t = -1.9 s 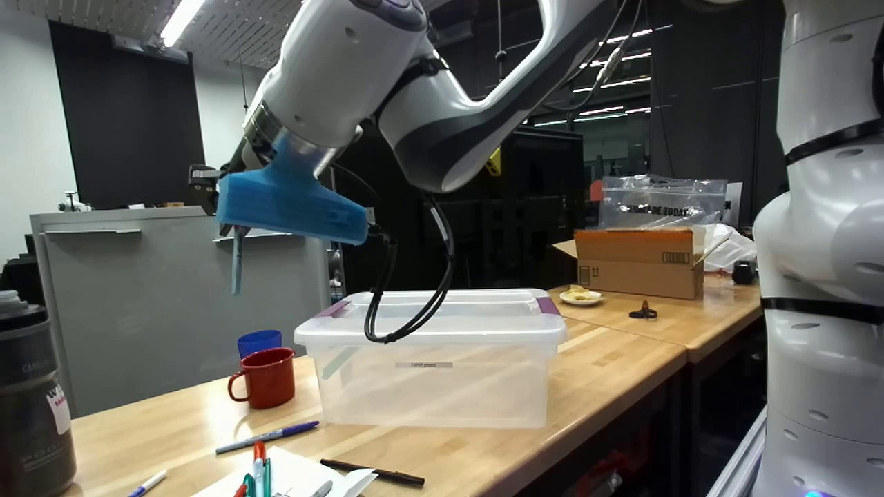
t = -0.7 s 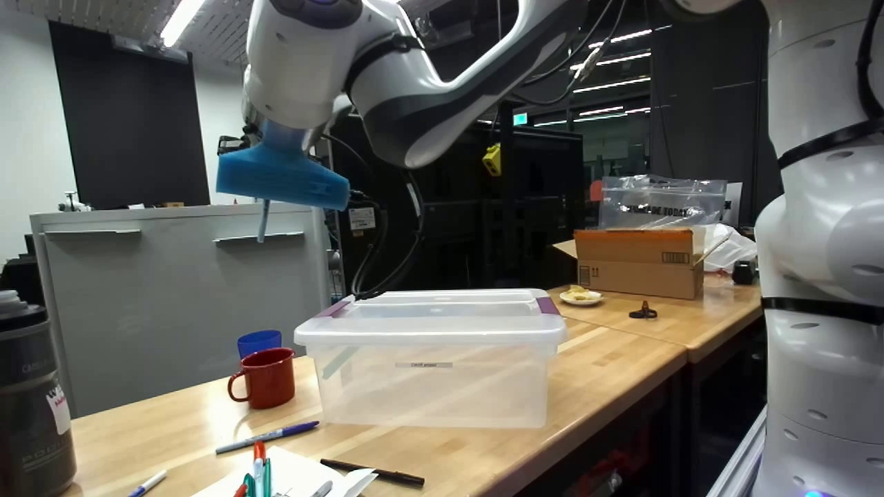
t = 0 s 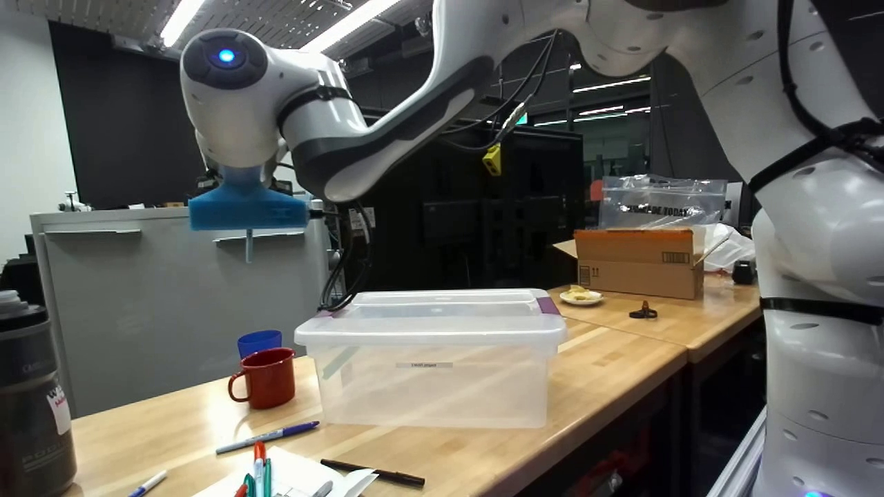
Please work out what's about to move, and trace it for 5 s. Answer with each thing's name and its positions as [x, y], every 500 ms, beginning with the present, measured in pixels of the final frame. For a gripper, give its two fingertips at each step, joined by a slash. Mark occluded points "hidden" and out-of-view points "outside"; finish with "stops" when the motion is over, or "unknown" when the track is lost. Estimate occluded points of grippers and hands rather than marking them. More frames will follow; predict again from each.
marker pen: [249, 233] [245, 234] [253, 242] [253, 244] [255, 252] [268, 266] [267, 282] stops
gripper: [254, 211]/[245, 211] [249, 211]/[240, 212] [262, 221]/[254, 222] [262, 222]/[254, 223] [266, 231]/[258, 233] [282, 247]/[275, 249] [279, 265]/[272, 267] [285, 268]/[278, 271] [293, 272]/[286, 274] [287, 268]/[281, 271] [274, 266]/[267, 269]

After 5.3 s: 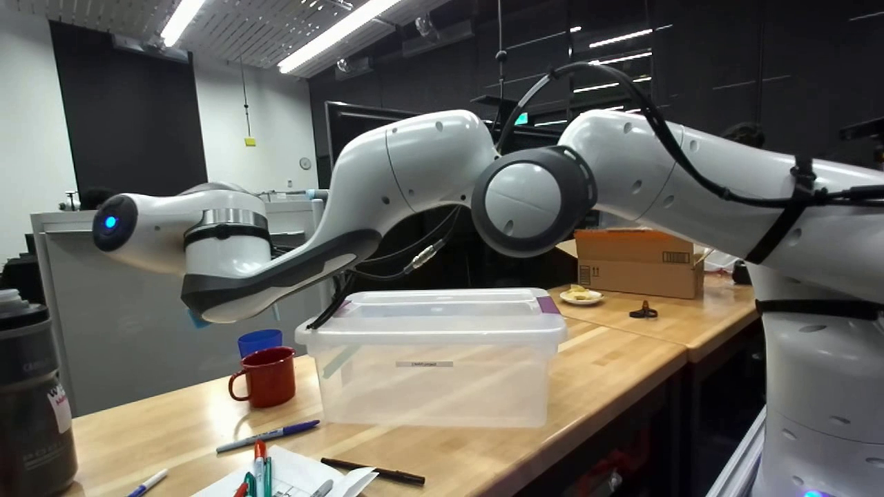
marker pen: hidden hidden hidden hidden hidden [232, 275] [254, 276] [262, 278] [270, 279] stops
gripper: [277, 274]/[271, 276] [251, 269]/[244, 271] [234, 262]/[226, 264] [236, 259]/[228, 260] [230, 251]/[221, 253] [248, 254]/[240, 256] [273, 254]/[265, 256] [280, 255]/[273, 257] [285, 257]/[278, 259] stops

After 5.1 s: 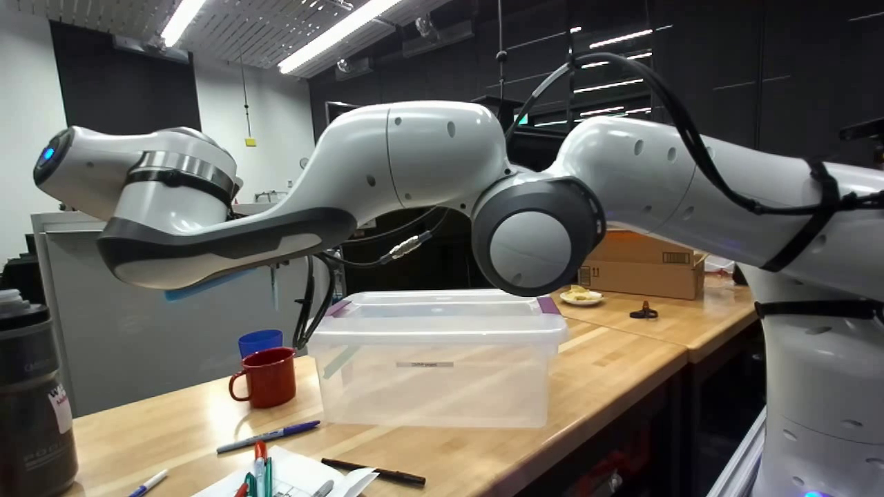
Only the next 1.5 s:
marker pen: [274, 283] [264, 358] stops

